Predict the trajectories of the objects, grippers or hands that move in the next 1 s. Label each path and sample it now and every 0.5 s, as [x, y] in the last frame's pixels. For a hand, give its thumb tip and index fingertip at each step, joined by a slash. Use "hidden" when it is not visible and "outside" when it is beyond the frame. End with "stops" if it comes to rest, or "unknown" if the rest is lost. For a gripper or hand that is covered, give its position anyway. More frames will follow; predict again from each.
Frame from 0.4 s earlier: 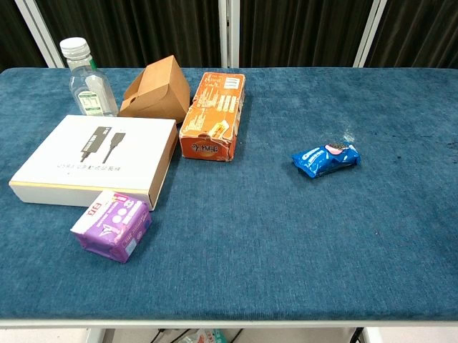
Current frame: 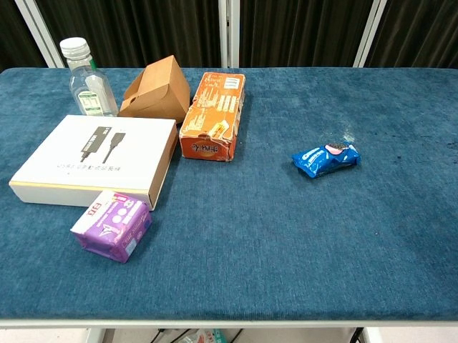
five-fingered robot hand: outside [391, 163]/[346, 90] [333, 170]/[316, 143]

